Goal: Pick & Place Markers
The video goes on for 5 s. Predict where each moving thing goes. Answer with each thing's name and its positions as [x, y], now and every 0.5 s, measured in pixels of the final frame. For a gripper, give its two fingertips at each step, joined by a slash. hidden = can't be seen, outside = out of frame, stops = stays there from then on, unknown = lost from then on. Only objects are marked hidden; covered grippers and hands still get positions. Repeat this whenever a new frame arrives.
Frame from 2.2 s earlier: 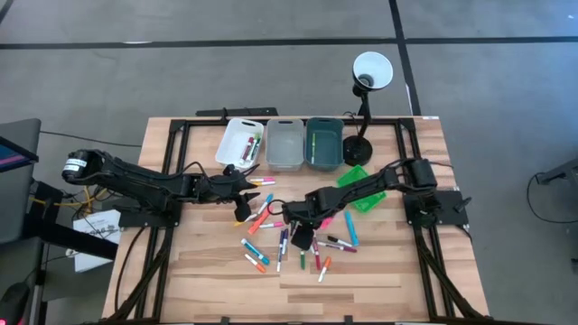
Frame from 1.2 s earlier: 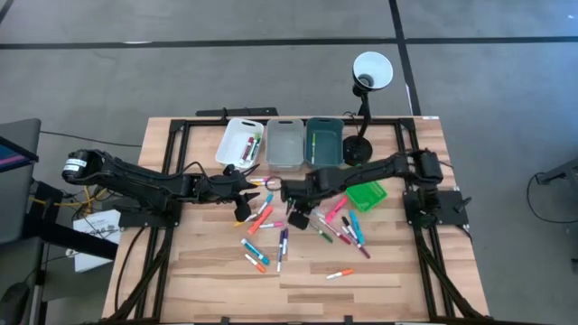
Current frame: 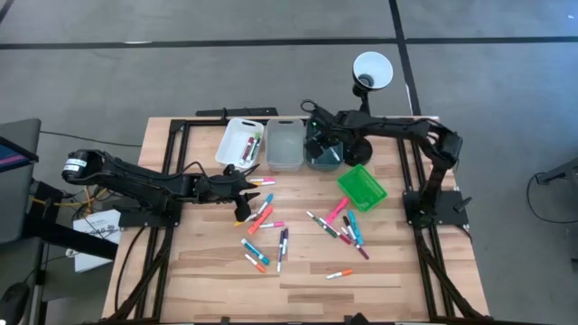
thin crimson marker: [335, 231] [335, 231] [335, 231] [335, 231] [335, 231] [335, 231] [335, 231] [335, 231] [336, 225] [338, 215] [337, 214]
white marker with black cap: [350, 227] [350, 227] [350, 227] [350, 227] [350, 227] [350, 227] [350, 227] [350, 227] [354, 223] [362, 214] [364, 212]
thin maroon marker: [355, 243] [355, 243] [355, 243] [355, 243] [355, 243] [355, 243] [355, 243] [355, 243] [362, 235] [374, 219] [377, 215]
blue highlighter: [356, 227] [356, 227] [356, 227] [356, 227] [356, 227] [356, 227] [356, 227] [356, 227] [362, 222] [373, 211] [376, 209]
pink highlighter: [337, 210] [337, 210] [337, 210] [337, 210] [337, 210] hidden hidden hidden hidden hidden [325, 183]
robot's left gripper: [257, 187]/[260, 193] [257, 187]/[260, 193] [257, 187]/[260, 193] [257, 187]/[260, 193] [257, 187]/[260, 193] [257, 187]/[260, 193] [259, 205]/[260, 212] [261, 222]/[261, 229] [262, 228]/[262, 234] stops
robot's right gripper: [323, 141]/[325, 140] [322, 145]/[324, 144] [323, 145]/[327, 143] [318, 155]/[324, 148] [312, 195]/[315, 186] [314, 221]/[317, 212] [312, 221]/[315, 213] [313, 222]/[316, 214] [315, 221]/[316, 216] [303, 214]/[304, 213] [304, 159]/[304, 158]

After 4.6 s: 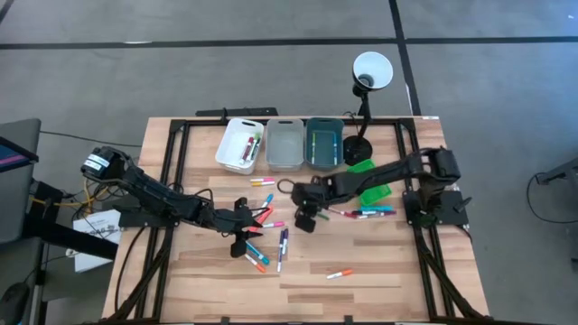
thin green marker: [315, 212] hidden [315, 147] [315, 148] stops
orange highlighter: [260, 220] [260, 220] [260, 220] [260, 220] [260, 220] [262, 219] [266, 220] [269, 211] [271, 181] [273, 154] [274, 139]
white marker with pink cap: [272, 225] [272, 225] [272, 225] [272, 225] [272, 225] [273, 227] [280, 234] stops
robot's left gripper: [263, 228]/[263, 234] [263, 227]/[263, 234] [263, 227]/[263, 234] [263, 227]/[263, 234] [260, 222]/[261, 229] [257, 222]/[258, 228] [257, 222]/[258, 227] [261, 214]/[262, 218] [260, 173]/[262, 176] [266, 161]/[268, 164] [265, 148]/[267, 150]
robot's right gripper: [301, 208]/[301, 206] [308, 148]/[308, 146] [315, 139]/[316, 138] [314, 143]/[317, 141] [310, 143]/[315, 138] [314, 142]/[318, 136] [315, 136]/[318, 129] [315, 174]/[317, 167] [315, 174]/[316, 170] [311, 177]/[312, 173] [309, 172]/[310, 167]

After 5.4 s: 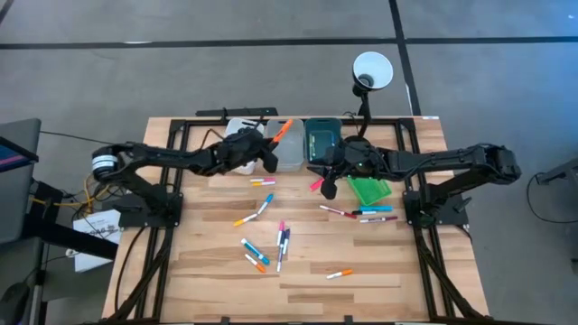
orange highlighter: [282, 132] [282, 133] [283, 141] [281, 151] stops
robot's left gripper: [275, 140]/[278, 143] [276, 142]/[279, 144] [276, 147]/[279, 150] [276, 146]/[281, 149] [284, 148]/[288, 153] [287, 164]/[290, 170] stops
robot's right gripper: [308, 168]/[309, 164] [313, 174]/[314, 170] [312, 179]/[313, 175] [312, 179]/[313, 175] [312, 183]/[313, 179] [313, 198]/[315, 191] [353, 207]/[358, 198] [384, 220]/[388, 213] [395, 209]/[400, 204] [387, 215]/[394, 206] [377, 217]/[384, 209]

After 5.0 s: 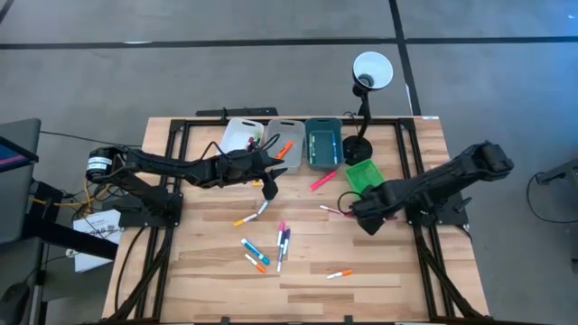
thin crimson marker: [338, 212] [337, 213] [337, 215] [335, 217] [333, 220] [331, 223] [333, 221] [335, 218] stops
thin maroon marker: [378, 219] [378, 219] [379, 226] [381, 247] [377, 272] [371, 291] [364, 305] [356, 314] stops
blue highlighter: hidden hidden [370, 210] [362, 212] [359, 210] hidden hidden [356, 172] hidden [315, 147] [309, 140]
robot's left gripper: [284, 162]/[287, 168] [285, 163]/[287, 170] [284, 164]/[287, 170] [284, 164]/[287, 170] [285, 166]/[287, 172] [285, 168]/[287, 174] [290, 207]/[289, 212] [291, 205]/[290, 211] [290, 205]/[290, 211] [282, 192]/[282, 198] [272, 180]/[272, 186]
robot's right gripper: [378, 217]/[385, 210] [373, 214]/[381, 207] [370, 216]/[376, 209] [354, 222]/[358, 216] [363, 225]/[369, 216] [363, 223]/[365, 220] [352, 221]/[354, 218] [364, 191]/[368, 188] [371, 182]/[375, 180] [344, 179]/[348, 176] [310, 153]/[313, 152]

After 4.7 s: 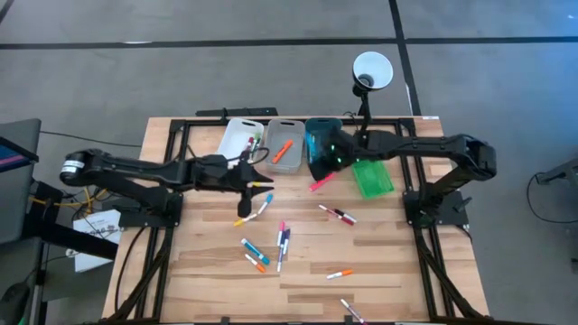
blue highlighter: [315, 147] [304, 135] [291, 131] [287, 143] [289, 151] stops
robot's left gripper: [273, 181]/[274, 187] [271, 172]/[271, 178] [270, 168]/[271, 174] [270, 169]/[271, 174] [269, 170]/[270, 175] [266, 175]/[267, 180] [266, 177]/[267, 182] [267, 186]/[268, 191] stops
robot's right gripper: [317, 168]/[320, 166] [306, 153]/[308, 152] [292, 149]/[294, 148] [287, 152]/[291, 150] [290, 153]/[293, 150] [299, 165]/[303, 157] [328, 222]/[332, 208] [355, 282]/[362, 269] [351, 308]/[359, 296] [344, 311]/[353, 299] [348, 310]/[356, 299]

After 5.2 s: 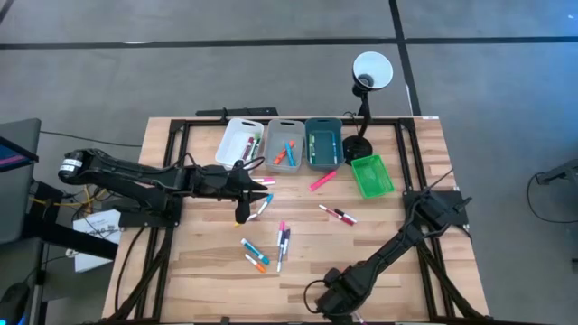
thin maroon marker: [356, 313] [355, 300] [341, 238] [334, 171] [330, 135] [327, 144] stops
robot's left gripper: [267, 189]/[268, 194] [268, 188]/[268, 193] [268, 188]/[268, 193] [258, 174]/[259, 179] [257, 175]/[258, 180] [257, 175]/[258, 181] [257, 175]/[258, 181] [253, 184]/[255, 189] [243, 207]/[244, 211] [241, 208]/[242, 213] [240, 210]/[241, 218]
robot's right gripper: [350, 306]/[356, 299] [342, 288]/[344, 286] [331, 224]/[333, 222] [322, 159]/[324, 158] [327, 116]/[328, 115] [321, 134]/[323, 134] [320, 134]/[324, 132] [313, 134]/[319, 130] [311, 149]/[315, 143] [312, 170]/[313, 163] [307, 182]/[307, 175]

